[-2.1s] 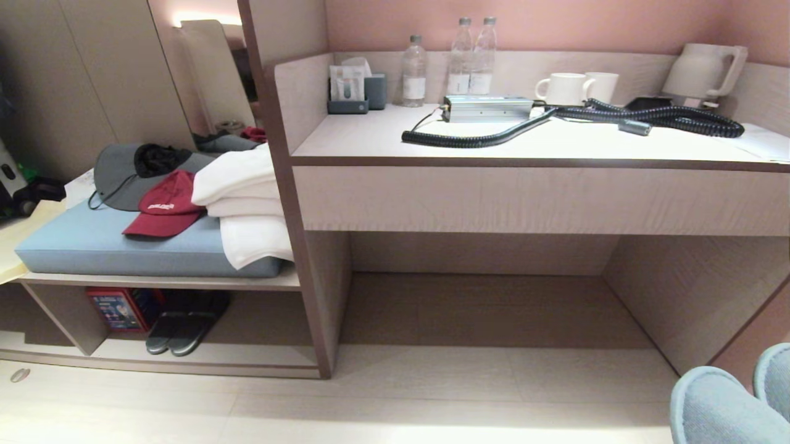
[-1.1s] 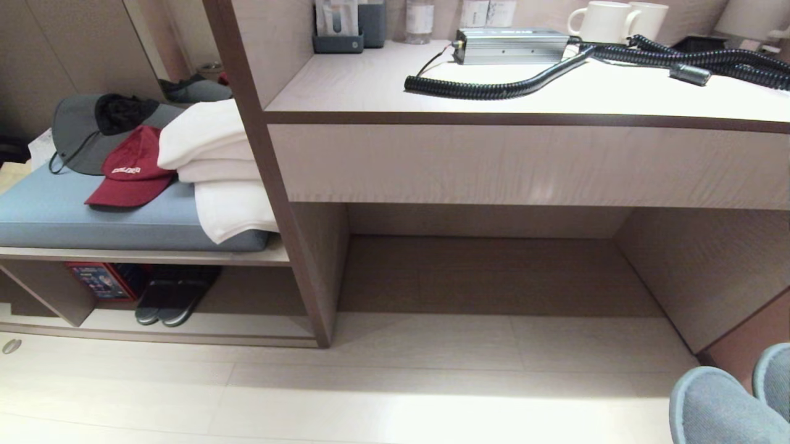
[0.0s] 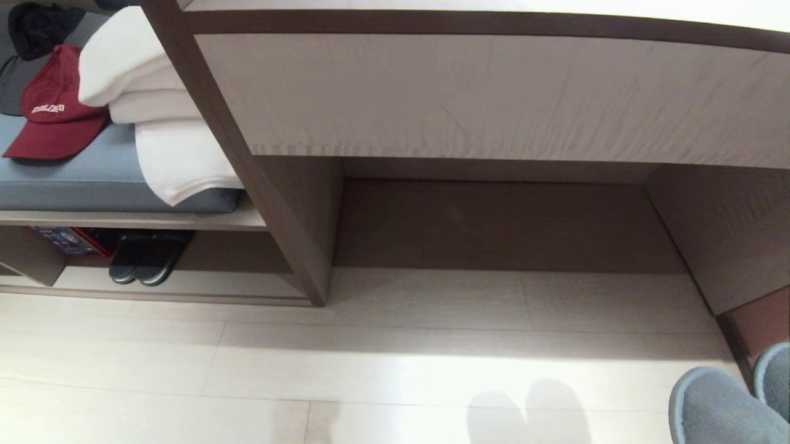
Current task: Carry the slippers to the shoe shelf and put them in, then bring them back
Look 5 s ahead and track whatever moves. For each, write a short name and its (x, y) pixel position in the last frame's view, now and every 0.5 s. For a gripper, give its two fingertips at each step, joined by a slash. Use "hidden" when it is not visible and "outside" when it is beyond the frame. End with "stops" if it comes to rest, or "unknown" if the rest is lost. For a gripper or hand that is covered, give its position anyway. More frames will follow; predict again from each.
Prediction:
dark grey slipper: (729, 427) (729, 427) (729, 427) (729, 427) (729, 427) (729, 427) (729, 427) (728, 427) (728, 427) (719, 388) (699, 306)
dark grey slipper: (781, 395) (781, 395) (781, 395) (781, 395) (781, 395) (781, 395) (780, 395) (780, 395) (780, 395) (773, 356) (759, 273)

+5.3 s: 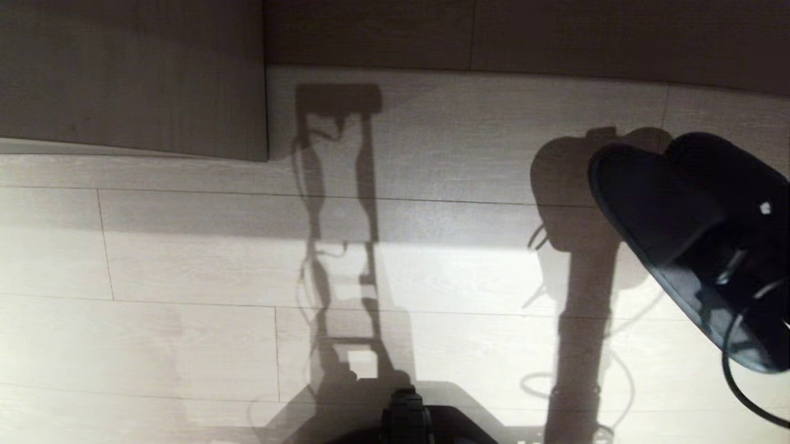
dark grey slipper: (685, 252) (626, 199) (590, 210) (576, 236) (576, 249) (576, 263) (570, 253) (563, 238) stops
dark grey slipper: (749, 218) (696, 183) (662, 183) (653, 175) stops
robot's right gripper: (699, 210)/(702, 210) (653, 171)/(655, 171) (616, 188)/(646, 186) (603, 226)/(656, 222) (600, 261)/(661, 256) (593, 263)/(652, 261) (589, 262)/(643, 259) (602, 280)/(663, 268) (601, 271)/(635, 262) (642, 201)/(644, 200) (634, 218)/(636, 218)

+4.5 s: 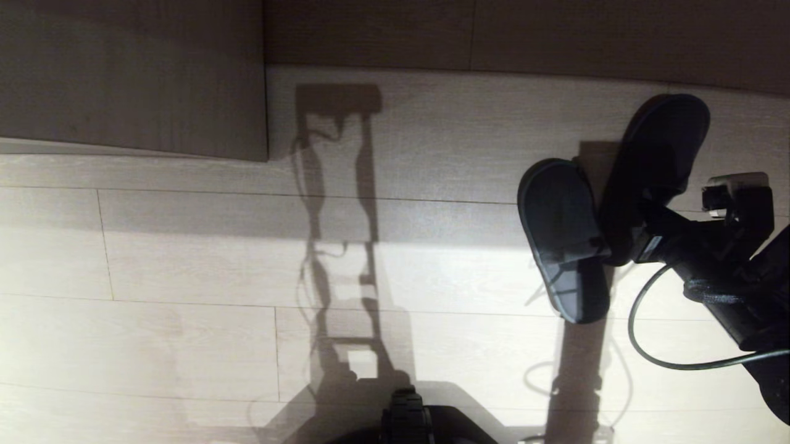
dark grey slipper: (563, 238) (563, 238) (563, 238) (563, 238) (563, 234) (562, 208) (575, 192) stops
robot's right gripper: (642, 202)/(644, 202) (633, 219)/(635, 219) (619, 257)/(621, 257) (588, 303)/(589, 302) (560, 257)/(562, 256) (551, 206)/(553, 206) (573, 193)/(575, 192) (582, 202)/(584, 201) (587, 227)/(589, 226) (622, 234)/(623, 234) (611, 218)/(613, 217)

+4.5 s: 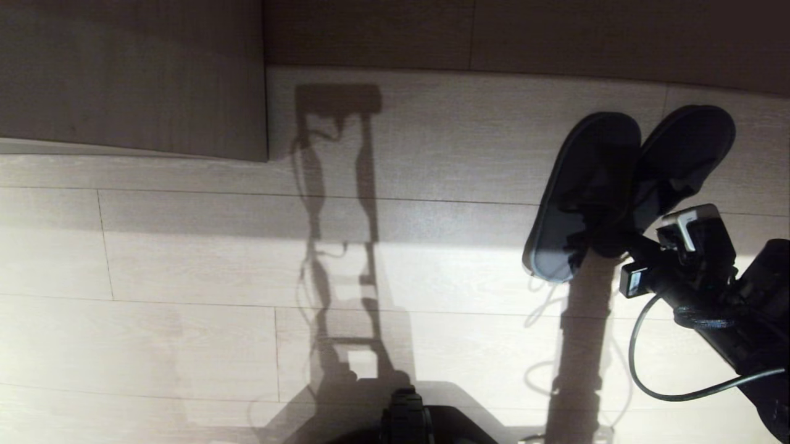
dark grey slipper: (581, 195) (576, 196) (571, 198) (569, 199) (569, 199) (567, 201) (564, 208) (564, 211) (564, 212) (564, 212) (569, 208)
dark grey slipper: (663, 178) (660, 180) (657, 183) (655, 184) (655, 184) (655, 188) (655, 205) (649, 219) (645, 226) stops
robot's right gripper: (622, 234)/(624, 233) (611, 218)/(613, 217) (616, 236)/(618, 236) (611, 262)/(613, 261) (642, 215)/(644, 214) (638, 219)/(640, 219) (630, 254)/(632, 253) (620, 275)/(621, 275) (582, 274)/(584, 274) (555, 251)/(557, 250) (568, 207)/(570, 206)

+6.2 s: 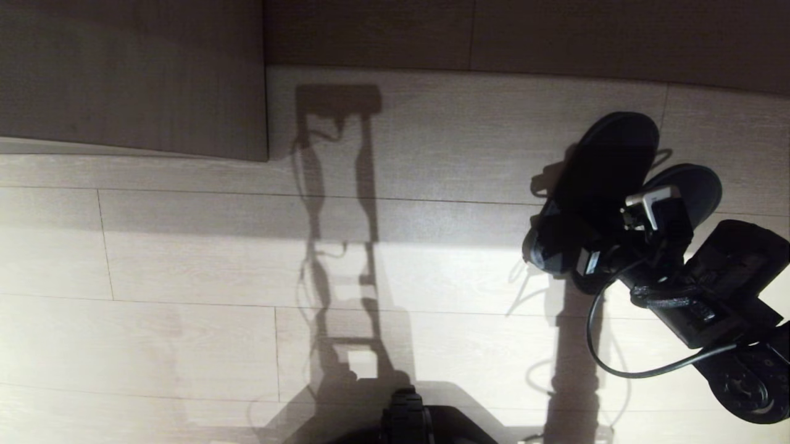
dark grey slipper: (592, 191) (592, 191) (592, 191) (592, 191) (592, 191) (592, 191) (587, 195) (572, 207) (552, 225) (535, 242) (523, 260)
dark grey slipper: (644, 227) (644, 227) (644, 227) (644, 227) (644, 227) (644, 227) (639, 230) (622, 239) (600, 254) (581, 268) (568, 283)
robot's right gripper: (581, 214)/(583, 214) (574, 228)/(575, 227) (675, 228)/(677, 227) outside outside outside outside stops

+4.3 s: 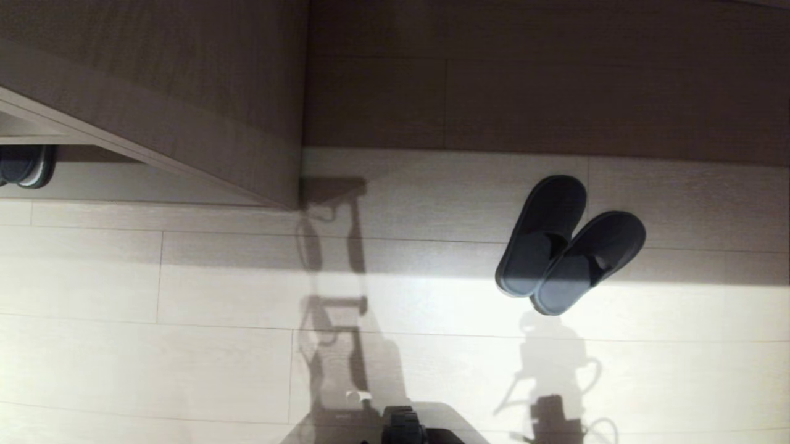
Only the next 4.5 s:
dark grey slipper: (542, 234) (528, 252) (518, 269) (510, 285) (503, 302) (497, 319) (494, 336) (491, 354) (489, 372) (488, 391)
dark grey slipper: (589, 261) (573, 276) (562, 291) (552, 306) (544, 322) (538, 339) (534, 355) (530, 372) (527, 390) (526, 409)

